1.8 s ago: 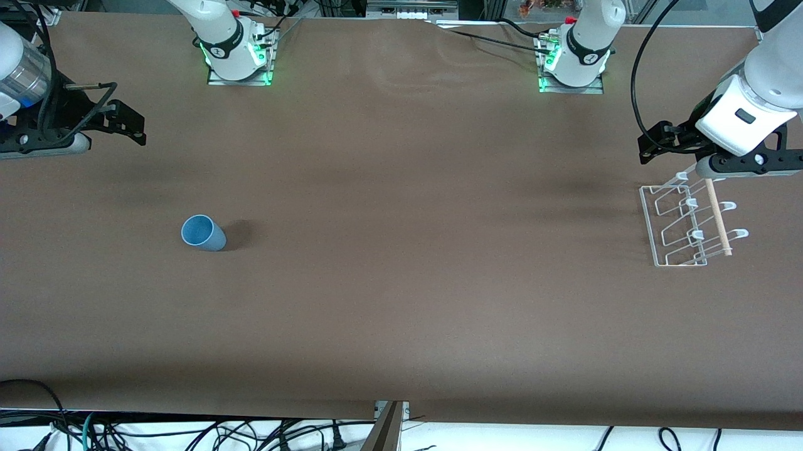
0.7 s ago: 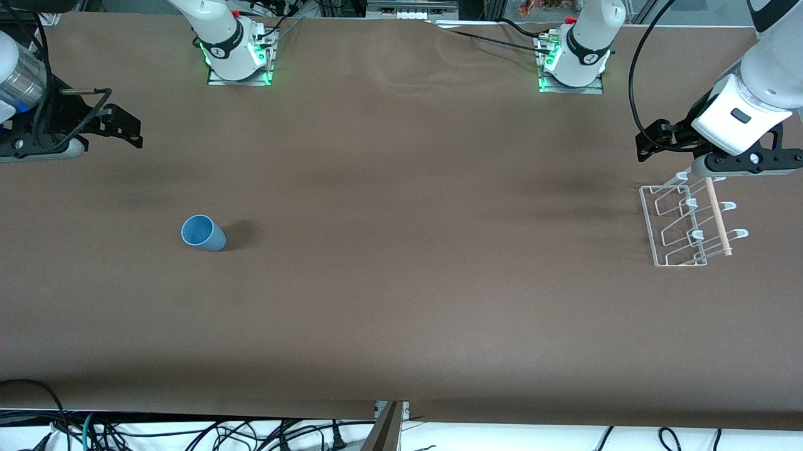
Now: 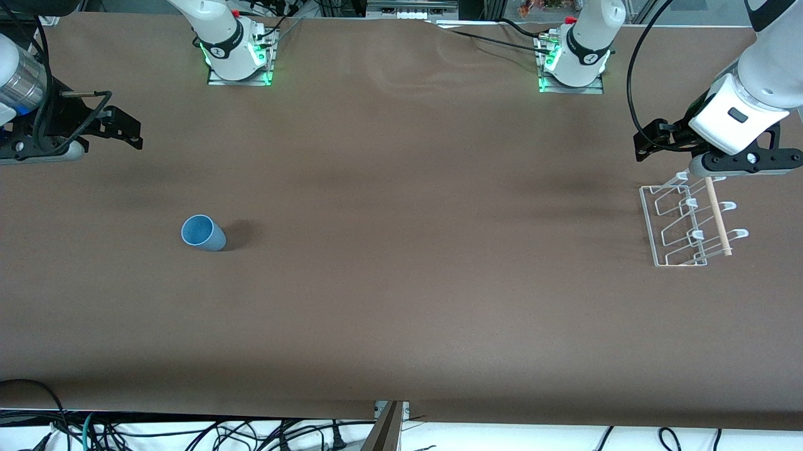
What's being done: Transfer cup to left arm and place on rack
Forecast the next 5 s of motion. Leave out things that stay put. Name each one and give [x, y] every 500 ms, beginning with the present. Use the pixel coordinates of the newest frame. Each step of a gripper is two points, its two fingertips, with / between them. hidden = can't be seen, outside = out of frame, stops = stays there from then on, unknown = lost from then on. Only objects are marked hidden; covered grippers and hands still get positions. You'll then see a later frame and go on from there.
blue plastic cup: [203, 233] [203, 233] [203, 233] [203, 233] [203, 233] [203, 233] [203, 233] [204, 234] [234, 232] [316, 230] [410, 227]
robot's left gripper: [639, 156]/[690, 154] [636, 155]/[687, 154] [635, 155]/[686, 154] [636, 154]/[687, 154] [636, 154]/[687, 154] [637, 153]/[688, 152] [637, 153]/[688, 152] [639, 153]/[691, 152] [633, 154]/[683, 154] [595, 154]/[638, 164] [567, 171]/[589, 204]
robot's right gripper: [89, 148]/[138, 145] [90, 149]/[139, 146] [91, 150]/[140, 147] [101, 158]/[148, 155] [118, 206]/[158, 202] [147, 230]/[182, 225] [163, 236]/[194, 232] [187, 237]/[192, 236] [212, 233]/[214, 233] [301, 222]/[303, 222] [404, 221]/[405, 222]

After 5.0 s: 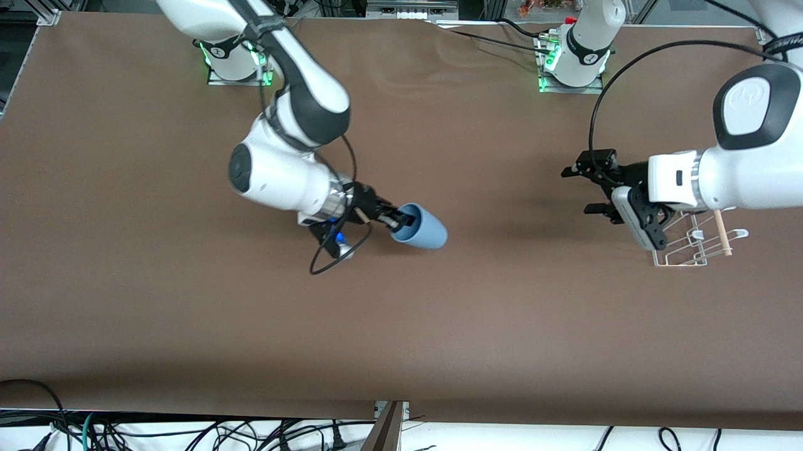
blue plastic cup: [419, 227] [456, 218] [466, 211] [470, 207] [472, 205] [476, 202] [480, 199] [521, 193] [586, 195] hidden hidden
robot's left gripper: [564, 174]/[584, 207] [527, 170]/[537, 213] [510, 185]/[514, 232] [488, 187]/[489, 232] [476, 198]/[476, 235] [474, 201]/[475, 234] [479, 195]/[478, 226] [530, 182]/[527, 212] [602, 187]/[599, 216] [675, 174]/[676, 203] [700, 146]/[715, 171]
robot's right gripper: [412, 219]/[413, 220] [446, 213]/[447, 214] [457, 204]/[458, 205] [460, 201]/[462, 202] [464, 199]/[465, 200] [464, 199]/[466, 201] [419, 207]/[437, 228] [266, 225]/[283, 254] [162, 220]/[183, 243] [136, 204]/[167, 223] [125, 173]/[167, 181]

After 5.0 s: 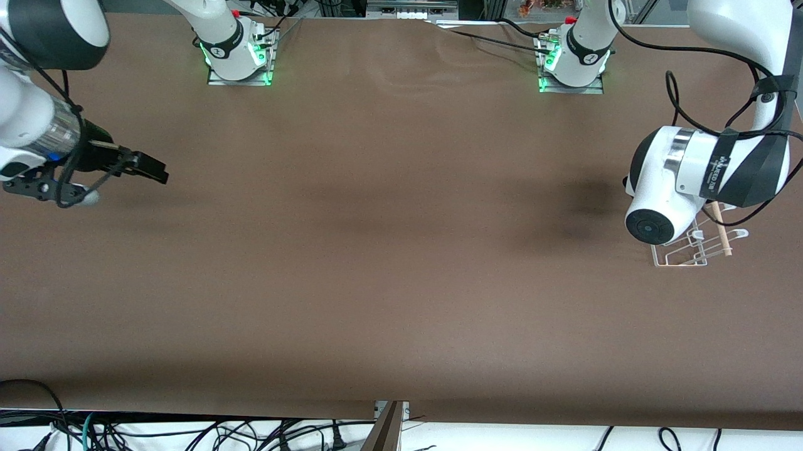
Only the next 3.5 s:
robot's left gripper: [700, 142]/[716, 166] [711, 138]/[734, 156] [705, 142]/[726, 160] [702, 148]/[722, 167] [697, 147]/[726, 174] [690, 153]/[726, 177] [646, 170]/[691, 186] [640, 164]/[689, 176]
robot's right gripper: [121, 172]/[163, 179] [104, 164]/[147, 167] [93, 168]/[137, 169] [94, 166]/[139, 163] [100, 166]/[146, 161] [97, 166]/[145, 162] [98, 172]/[147, 167] [94, 175]/[144, 171]

